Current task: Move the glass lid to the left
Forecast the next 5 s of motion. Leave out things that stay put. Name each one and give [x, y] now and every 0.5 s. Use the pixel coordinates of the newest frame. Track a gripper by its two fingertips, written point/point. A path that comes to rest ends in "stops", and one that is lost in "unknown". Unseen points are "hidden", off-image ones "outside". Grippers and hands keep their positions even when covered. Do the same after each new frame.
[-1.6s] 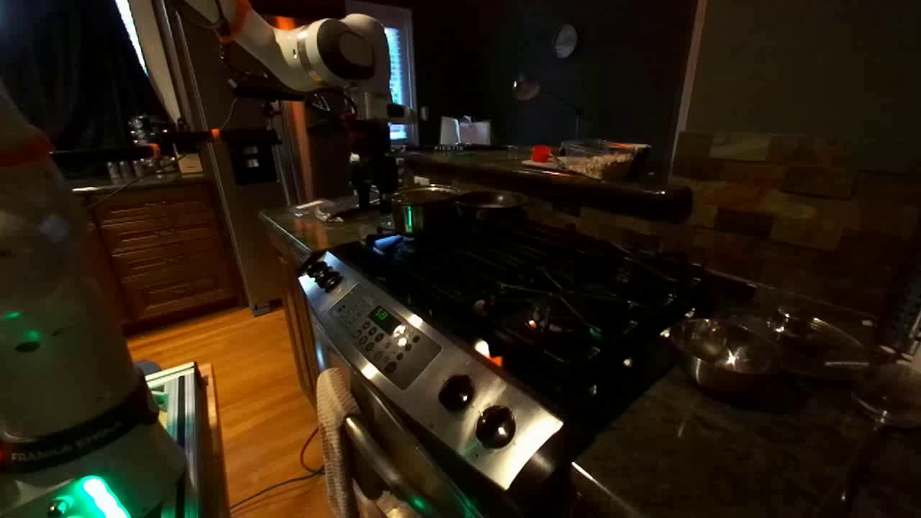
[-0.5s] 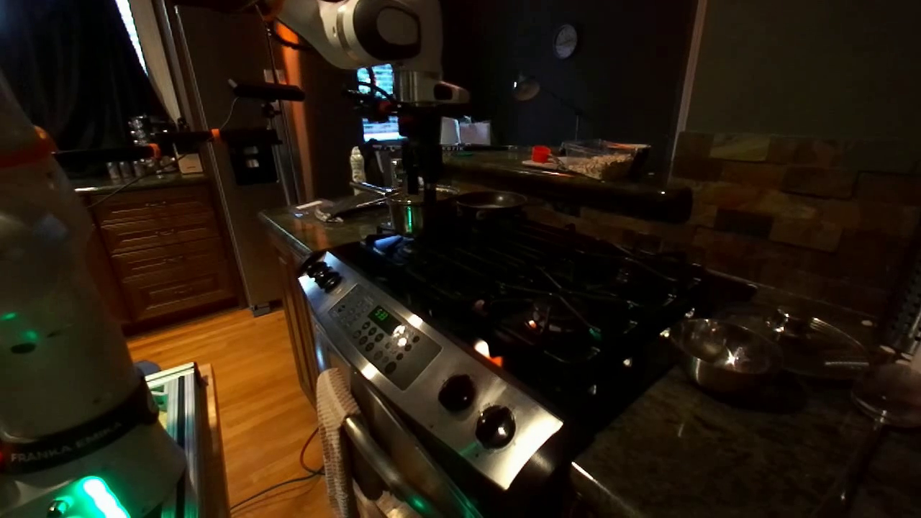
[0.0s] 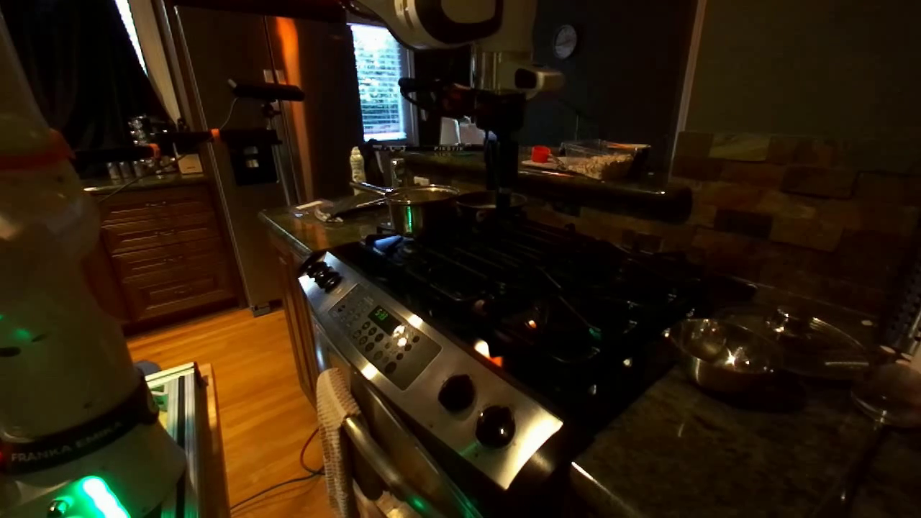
gripper: [503, 207]/[493, 191] [565, 207]/[553, 188] [597, 206]/[588, 186] [604, 204]/[595, 184] [694, 226]/[669, 206] [760, 275]/[723, 252] [790, 303]/[746, 278] [794, 317]/[750, 290] [806, 332]/[769, 300] [824, 336]/[787, 302] [823, 336]/[789, 307]

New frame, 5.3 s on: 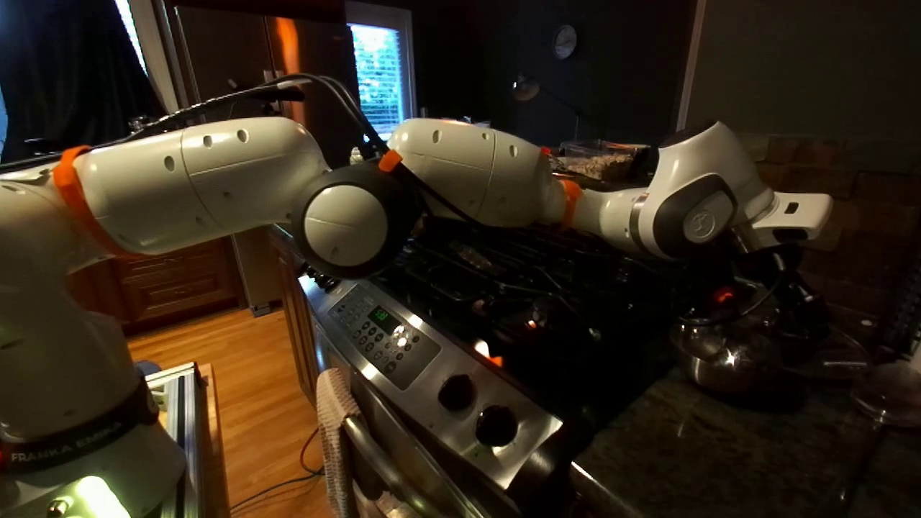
glass lid: [797, 342] [785, 341] [782, 341] [781, 341] [781, 341] [782, 341] [781, 341] [778, 339] [770, 314] [744, 283] [718, 253]
gripper: [820, 332]/[800, 316] [807, 314]/[806, 314] [813, 302]/[810, 300] [824, 311]/[797, 294] [809, 328]/[773, 302] [800, 333]/[770, 310] [796, 324]/[777, 310] [793, 323]/[774, 310] [789, 299]/[770, 288] [786, 273]/[767, 263] [762, 231]/[744, 224]

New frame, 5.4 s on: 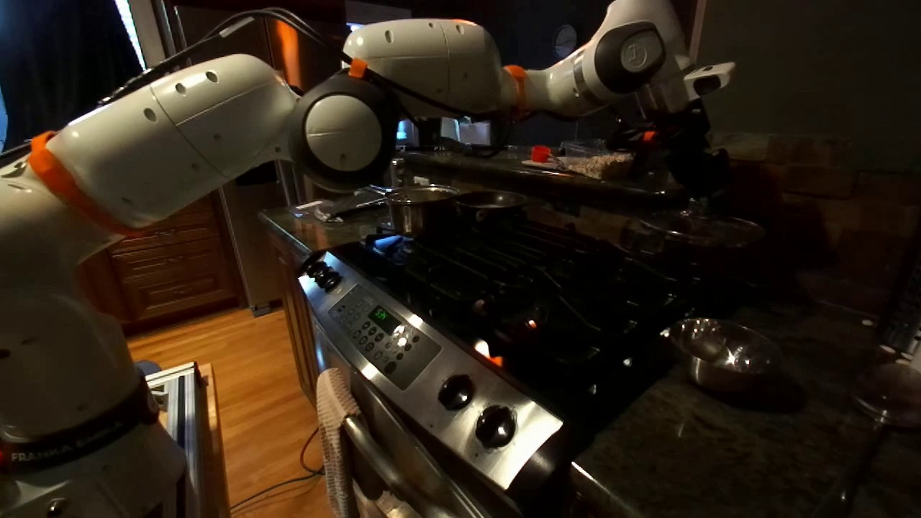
glass lid: [698, 229] [666, 216] [632, 203] [607, 194] [597, 198] [575, 199] [563, 205] [560, 215] [559, 223] stops
gripper: [720, 209]/[704, 205] [701, 197]/[681, 196] [646, 189]/[626, 186] [630, 184]/[610, 179] [619, 190]/[600, 184] [595, 187]/[575, 182] [572, 195]/[553, 190] [577, 204]/[558, 200] [575, 215]/[556, 212] stops

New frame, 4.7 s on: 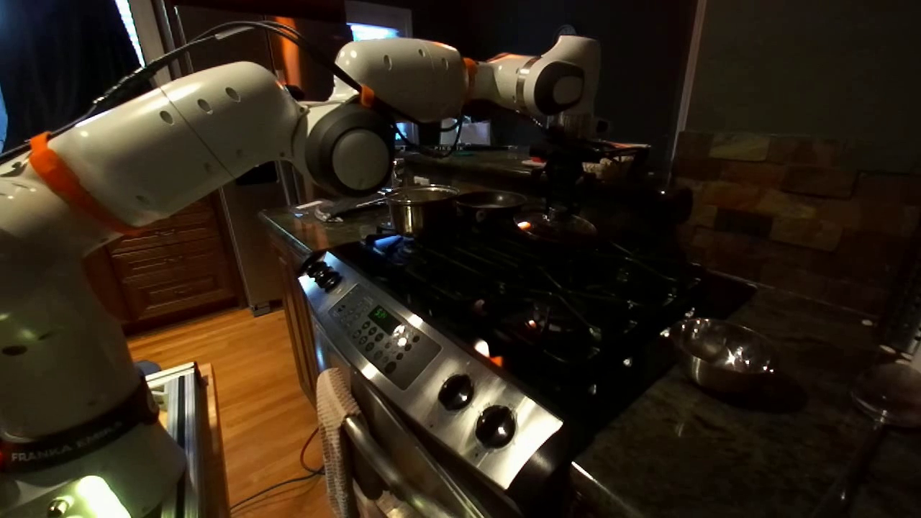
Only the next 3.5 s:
gripper: [568, 215]/[549, 213] [568, 215]/[548, 213] [564, 216]/[545, 214] [563, 217]/[544, 214] [562, 216]/[543, 214] [565, 215]/[536, 212] [573, 208]/[534, 203] [567, 171]/[529, 162]

